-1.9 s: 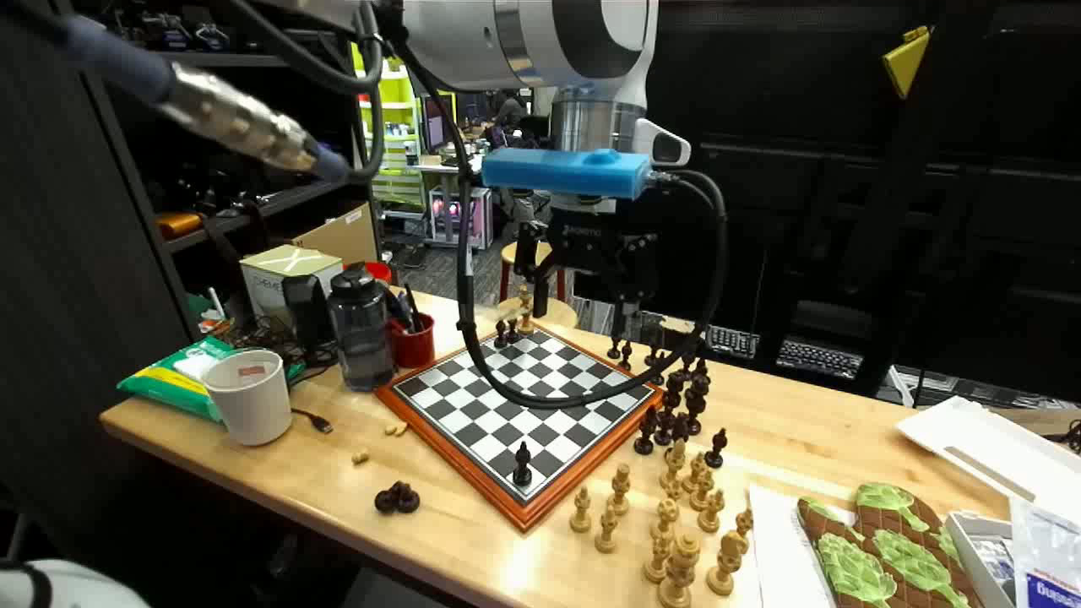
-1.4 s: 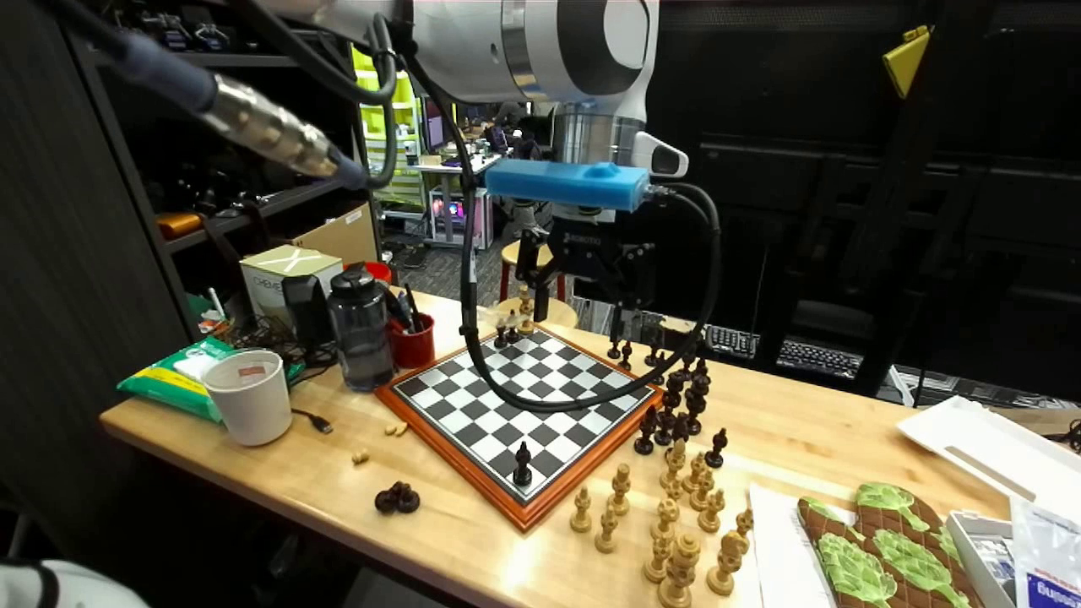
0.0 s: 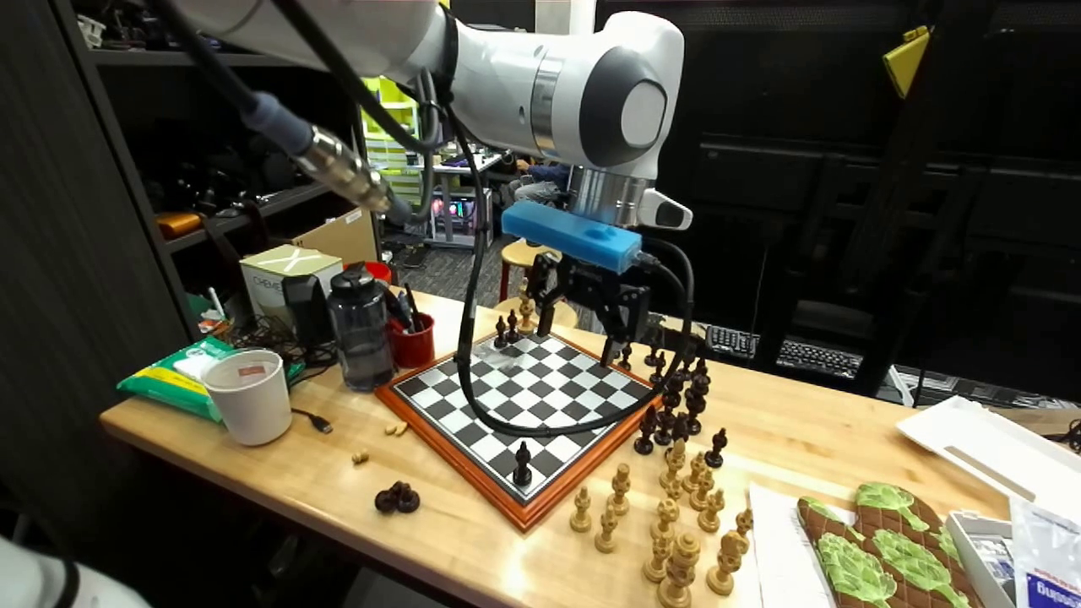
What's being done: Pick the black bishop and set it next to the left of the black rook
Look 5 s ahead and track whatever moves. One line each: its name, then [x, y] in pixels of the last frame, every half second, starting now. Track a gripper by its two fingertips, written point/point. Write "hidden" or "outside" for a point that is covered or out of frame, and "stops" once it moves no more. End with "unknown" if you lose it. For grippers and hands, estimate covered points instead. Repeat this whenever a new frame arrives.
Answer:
gripper: [603, 367]/[546, 339] [592, 360]/[546, 329] [572, 345]/[544, 311] [565, 333]/[549, 297] [563, 332]/[558, 295] [549, 334]/[547, 300] [558, 329]/[556, 299] [577, 320]/[575, 290] [598, 314]/[593, 284] stops

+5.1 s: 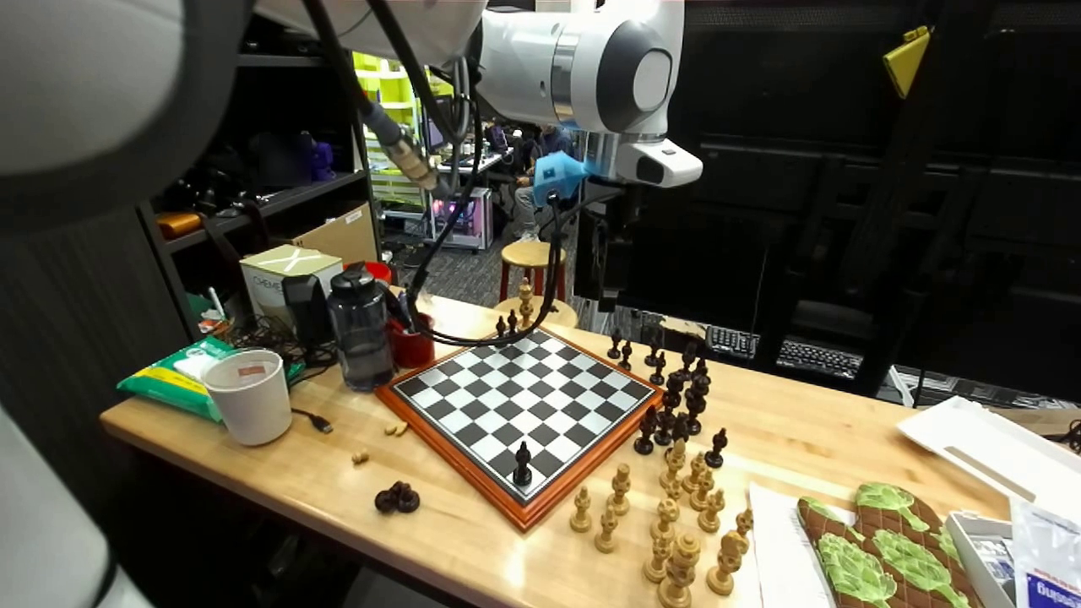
gripper: [606, 313]/[599, 283] [606, 316]/[599, 287] [628, 311]/[620, 282] [669, 305]/[655, 275] [693, 316]/[675, 285] [698, 329]/[678, 298] [708, 336]/[684, 304] [706, 334]/[682, 303] [697, 340]/[674, 308] [682, 343]/[659, 311] [662, 345]/[641, 313]

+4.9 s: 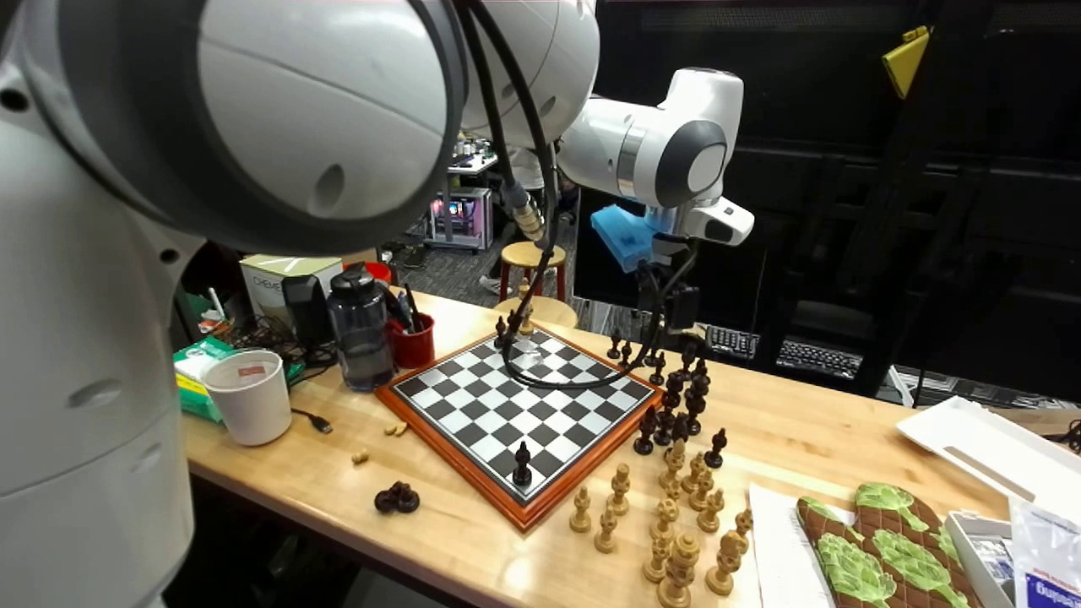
gripper: [667, 344]/[644, 312] [655, 350]/[633, 316] [654, 357]/[634, 321] [654, 363]/[635, 327] [659, 378]/[639, 343] [655, 386]/[635, 351] [649, 395]/[631, 360] [649, 399]/[631, 363] [649, 407]/[630, 370] [650, 412]/[630, 376] [656, 418]/[634, 382]

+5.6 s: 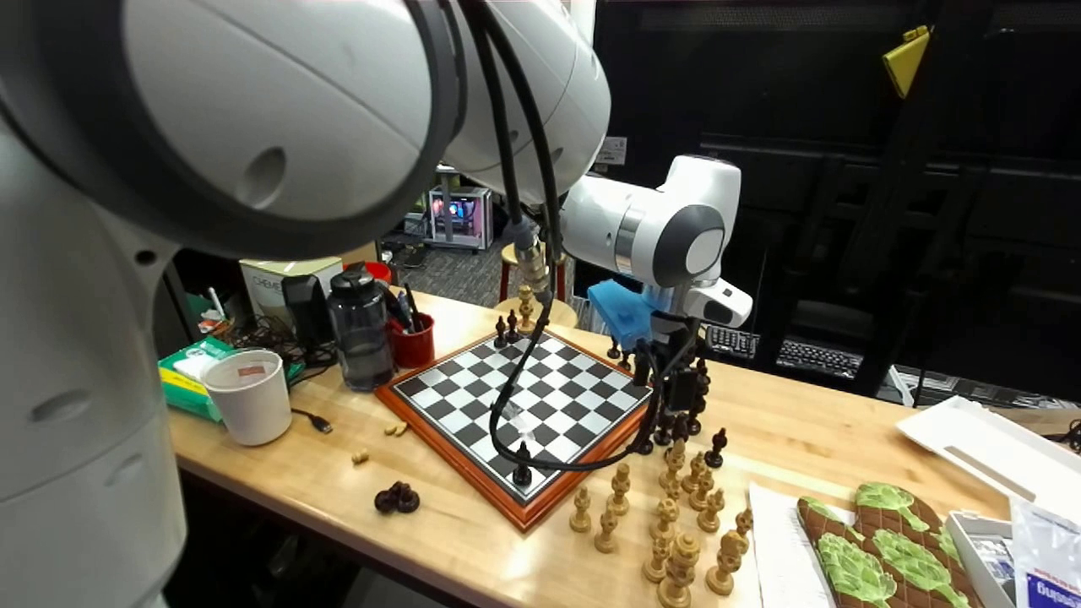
black bishop: [645, 432] [645, 432] [645, 432] [645, 432] [646, 432] [647, 432] [645, 425] [644, 416] [642, 407] [664, 402] [658, 388]
gripper: [662, 425]/[639, 389] [664, 432]/[640, 396] [665, 432]/[641, 396] [663, 433]/[641, 400] [656, 429]/[646, 413] [654, 422]/[649, 415] [655, 415]/[650, 408] [648, 395]/[642, 388] [652, 394]/[644, 388] [676, 376]/[667, 370] [675, 369]/[665, 364]

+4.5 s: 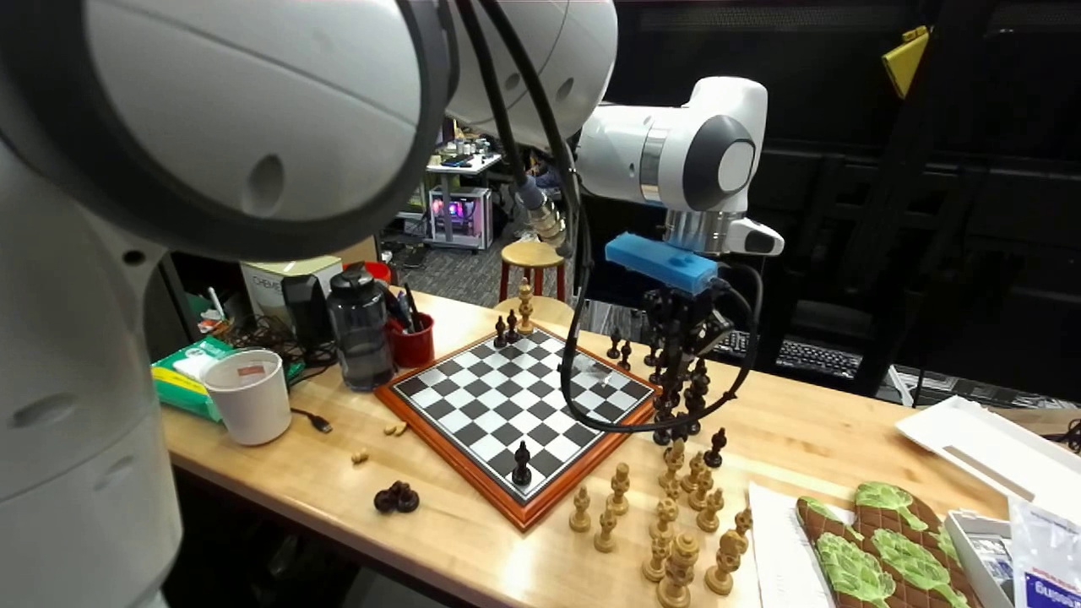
black bishop: [665, 402] [657, 387] [646, 374] [634, 368] [621, 380] [601, 399] [574, 393] [551, 388] [548, 387] stops
gripper: [677, 375]/[668, 369] [674, 369]/[664, 363] [656, 359]/[646, 355] [643, 351]/[633, 347] [641, 355]/[630, 352] [608, 383]/[596, 381] [578, 374]/[566, 373] [557, 367]/[546, 367] [551, 368]/[540, 367] stops

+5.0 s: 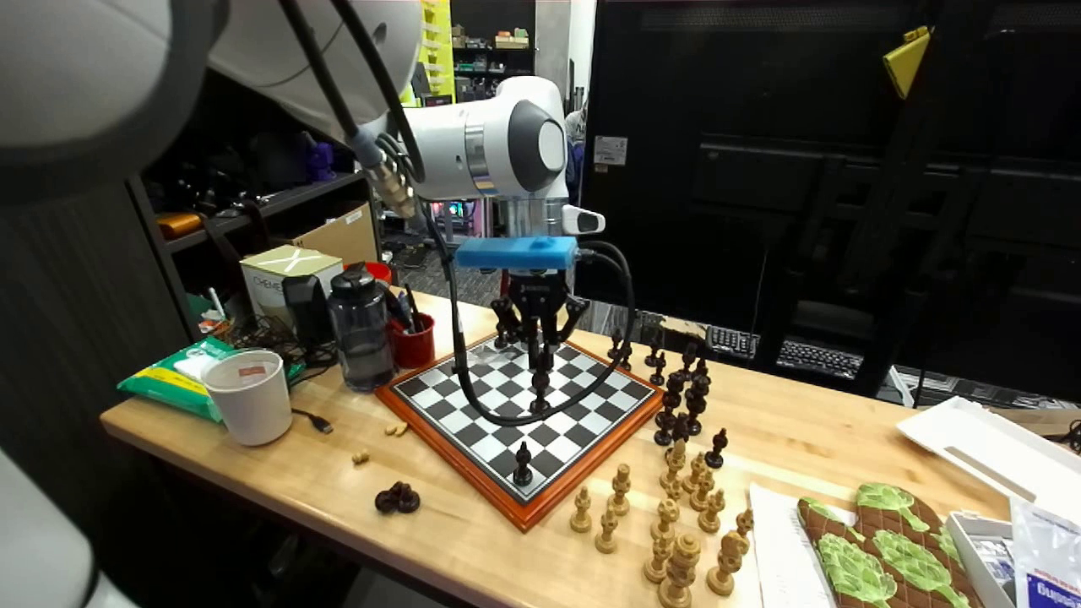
black bishop: [540, 390] [526, 392] [531, 389] [534, 389] [534, 391] [534, 392] [534, 392] [533, 395] [522, 397] [510, 398] [491, 401]
gripper: [548, 370]/[536, 369] [537, 374]/[526, 371] [541, 372]/[530, 369] [543, 373]/[532, 371] [543, 375]/[532, 372] [543, 375]/[532, 373] [543, 375]/[532, 373] [543, 378]/[532, 375] [532, 383]/[522, 380] [519, 386]/[510, 382] [502, 389]/[493, 385]

